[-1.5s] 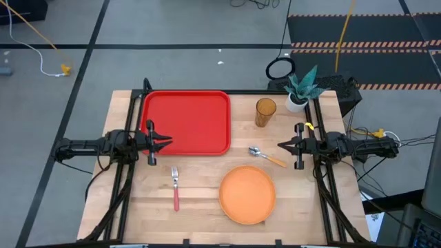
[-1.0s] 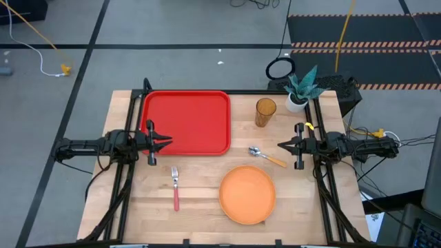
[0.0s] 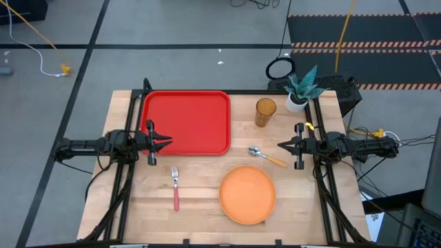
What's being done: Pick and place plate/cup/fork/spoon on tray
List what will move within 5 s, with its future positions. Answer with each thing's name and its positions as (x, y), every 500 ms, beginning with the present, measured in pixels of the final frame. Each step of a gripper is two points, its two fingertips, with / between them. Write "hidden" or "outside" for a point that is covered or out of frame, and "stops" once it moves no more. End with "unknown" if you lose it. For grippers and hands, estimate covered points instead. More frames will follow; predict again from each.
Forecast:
robot's left gripper: (172, 139)/(172, 142) (172, 139)/(172, 142) (172, 139)/(172, 142) (171, 138)/(172, 141) (162, 128)/(162, 128) (179, 113)/(179, 113) (199, 104)/(199, 105) (208, 115)/(208, 115) (208, 116)/(208, 117) (209, 122)/(209, 123) (210, 122)/(210, 123)
robot's right gripper: (278, 145)/(278, 145) (278, 145)/(278, 145) (278, 145)/(278, 145) (278, 145)/(278, 145) (279, 141)/(279, 141) (278, 135)/(278, 135) (275, 137)/(275, 137) (278, 129)/(278, 129) (268, 113)/(271, 107) (266, 119)/(267, 111) (265, 114)/(265, 114)

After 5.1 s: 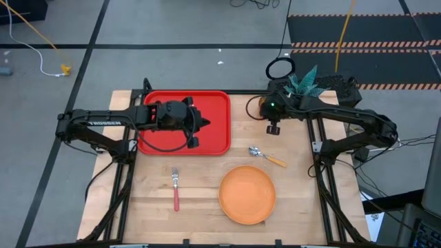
amber plastic cup: (265, 112) (256, 114) (247, 115) (241, 117) (238, 120) (235, 125) (224, 148) (220, 165) (221, 166) (220, 164) (216, 158)
robot's left gripper: (210, 122)/(210, 123) (215, 122)/(215, 125) (224, 116)/(226, 129) (231, 112)/(235, 129) (229, 106)/(234, 123) (233, 110)/(236, 128) (231, 131)/(228, 144) (226, 147)/(219, 157) (223, 154)/(219, 160) (221, 156)/(220, 158) (220, 150)/(218, 156)
robot's right gripper: (265, 114)/(265, 114) (257, 118)/(257, 118) (250, 120)/(250, 120) (247, 121)/(247, 121) (248, 122)/(248, 122) (242, 131)/(242, 131) (235, 148)/(235, 148) (232, 162)/(232, 162) (233, 165)/(233, 164) (233, 165)/(232, 165) (226, 161)/(226, 161)

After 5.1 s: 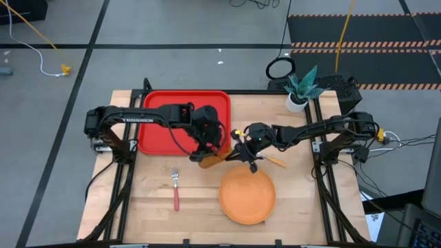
amber plastic cup: (216, 156) (216, 159) (216, 161) (217, 158) (216, 151) (197, 125) (179, 99) (169, 97) (159, 95) (155, 95) (154, 95)
robot's left gripper: (219, 150)/(216, 156) (218, 158)/(213, 166) (215, 164)/(214, 165) (215, 166)/(215, 167) (214, 160)/(214, 160) (200, 135)/(200, 135) (180, 107)/(180, 108) (165, 93)/(165, 93) (160, 93)/(161, 93) stops
robot's right gripper: (225, 159)/(225, 159) (225, 164)/(225, 164) (225, 164)/(225, 164) (225, 166)/(221, 158) (236, 154)/(233, 143) (246, 151)/(243, 140) (248, 150)/(245, 140) stops

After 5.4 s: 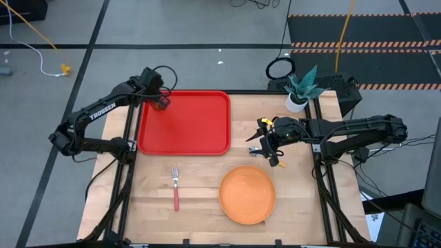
orange plate: (247, 195) (247, 195) (247, 195) (247, 195) (247, 195) (247, 195) (247, 195) (248, 191) (249, 191) (246, 191) (234, 166)
robot's left gripper: (156, 91)/(158, 93) (158, 89)/(161, 92) (160, 93)/(164, 96) (179, 122)/(181, 125) (197, 148)/(198, 154) (205, 165)/(205, 170) (210, 173)/(210, 178) (210, 172)/(210, 177) (209, 172)/(210, 178) (209, 171)/(210, 177) (203, 156)/(204, 161)
robot's right gripper: (249, 151)/(247, 141) (249, 151)/(246, 141) (249, 151)/(247, 141) (256, 173)/(251, 163) (271, 204)/(266, 194) (276, 215)/(270, 207) (272, 212)/(270, 210) (269, 211)/(267, 208) (271, 209)/(268, 206) (266, 210)/(266, 210) (255, 187)/(255, 187)

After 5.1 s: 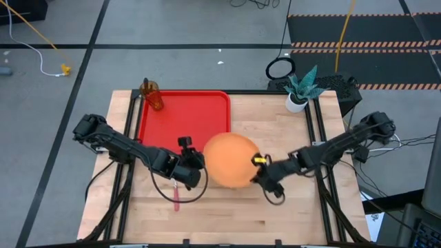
orange plate: (232, 160) (213, 143) (194, 125) (182, 117) (181, 121) (181, 125) (179, 124) stops
robot's left gripper: (201, 152)/(202, 157) (188, 134)/(189, 139) (173, 122)/(175, 128) (170, 119)/(172, 124) (172, 119)/(175, 125) (174, 121)/(177, 126) (175, 121)/(177, 126) (180, 133)/(182, 138) (185, 159)/(187, 165) (183, 180)/(186, 184) (173, 179)/(177, 182)
robot's right gripper: (251, 181)/(251, 181) (236, 157)/(236, 157) (210, 135)/(210, 135) (198, 135)/(198, 135) (197, 139)/(197, 139) (195, 142)/(195, 142) (192, 141)/(189, 137) (203, 142)/(200, 136) (223, 144)/(221, 138) (237, 131)/(239, 124) (236, 137)/(239, 130)

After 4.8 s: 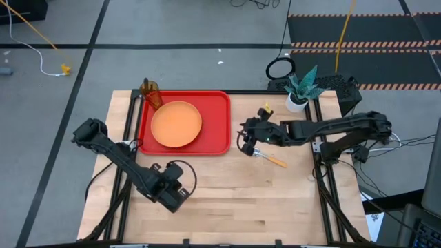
fork with pink handle: hidden hidden (176, 188) hidden hidden (191, 183) (206, 157) (211, 130) (210, 126) stops
robot's left gripper: (175, 180)/(178, 184) (170, 181)/(174, 183) (173, 188)/(177, 190) (174, 190)/(178, 191) (177, 188)/(180, 189) (190, 189)/(192, 190) (208, 158)/(210, 159) (212, 127)/(214, 127) (206, 127)/(208, 127) stops
robot's right gripper: (238, 131)/(241, 124) (233, 145)/(235, 138) (233, 154)/(235, 147) (234, 157)/(235, 150) (237, 157)/(238, 149) (251, 151)/(251, 144) (262, 146)/(262, 138) stops

